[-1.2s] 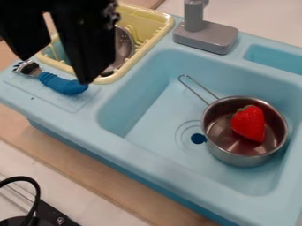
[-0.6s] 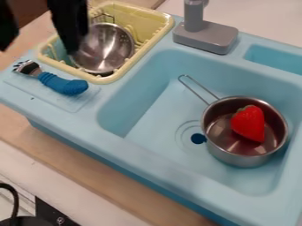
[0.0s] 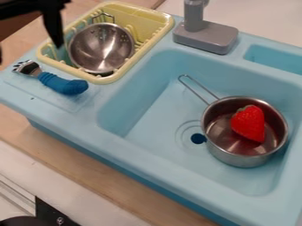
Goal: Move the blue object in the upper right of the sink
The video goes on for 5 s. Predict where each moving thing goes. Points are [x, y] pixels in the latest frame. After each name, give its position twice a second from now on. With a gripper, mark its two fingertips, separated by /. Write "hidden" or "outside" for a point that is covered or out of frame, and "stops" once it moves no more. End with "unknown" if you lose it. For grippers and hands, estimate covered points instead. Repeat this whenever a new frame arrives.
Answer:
blue-handled fork: [52, 80] [52, 80] [52, 80] [52, 80] [52, 80] [49, 82] [47, 86] [61, 82] [80, 79] [120, 75] [168, 67]
black robot gripper: [0, 64]/[59, 47] [0, 66]/[46, 42] [6, 74]/[46, 46] [16, 84]/[53, 57] [22, 90]/[55, 65] [26, 95]/[51, 75] [31, 90]/[44, 80] [43, 81]/[54, 74] [64, 74]/[75, 68] [101, 69]/[111, 63] [148, 61]/[158, 55]

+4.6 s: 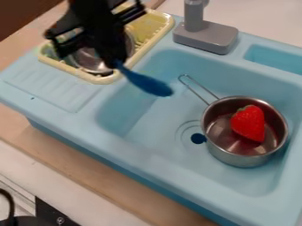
blue-handled fork: [131, 74] [177, 65] [224, 56] [253, 51] [267, 48] [272, 48] [271, 50] [262, 56] [259, 57] stops
black robot gripper: [111, 67]/[121, 61] [157, 60]/[167, 53] [204, 52]/[213, 46] [233, 48]/[241, 41] [253, 47]/[261, 40] [261, 47]/[269, 40] [260, 49]/[269, 42] [247, 56]/[272, 39] [223, 51]/[259, 25] [197, 46]/[237, 18] [149, 58]/[191, 31]

